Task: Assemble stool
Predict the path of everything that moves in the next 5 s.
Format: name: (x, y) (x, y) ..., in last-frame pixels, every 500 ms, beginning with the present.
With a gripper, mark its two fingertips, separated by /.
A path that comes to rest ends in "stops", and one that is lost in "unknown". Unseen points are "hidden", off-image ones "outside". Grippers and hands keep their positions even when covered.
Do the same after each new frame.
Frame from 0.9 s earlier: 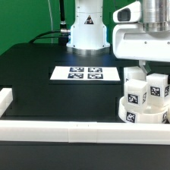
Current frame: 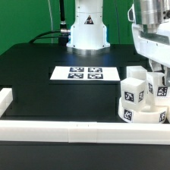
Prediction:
gripper: (160, 80)/(168, 84) (163, 80)/(167, 85) (160, 73)/outside (160, 68)/outside (149, 68)/outside (149, 69)/outside (153, 70)/outside (157, 74)/outside (158, 81)/(161, 70) (155, 90)/(158, 78) (155, 87)/(157, 81)

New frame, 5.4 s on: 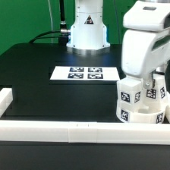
white tagged stool leg: (155, 91) (156, 91) (157, 91) (158, 91) (159, 92) (161, 91) (162, 92) (162, 93) (161, 93) (160, 92) (160, 92)
white tagged stool leg: (130, 95) (130, 95) (129, 95) (128, 93) (128, 92) (130, 93) (134, 95) (135, 94) (133, 92) (130, 92) (128, 91)
white tagged stool leg: (135, 82) (135, 82) (135, 82) (140, 82) (143, 82) (140, 82) (136, 81) (136, 79) (138, 79) (138, 80) (139, 81)
gripper: (151, 87)/(158, 81) (149, 85)/(162, 82) (149, 84)/(165, 83) (152, 83)/(168, 84) (156, 83)/outside (159, 82)/outside (166, 81)/outside (168, 81)/outside outside outside outside

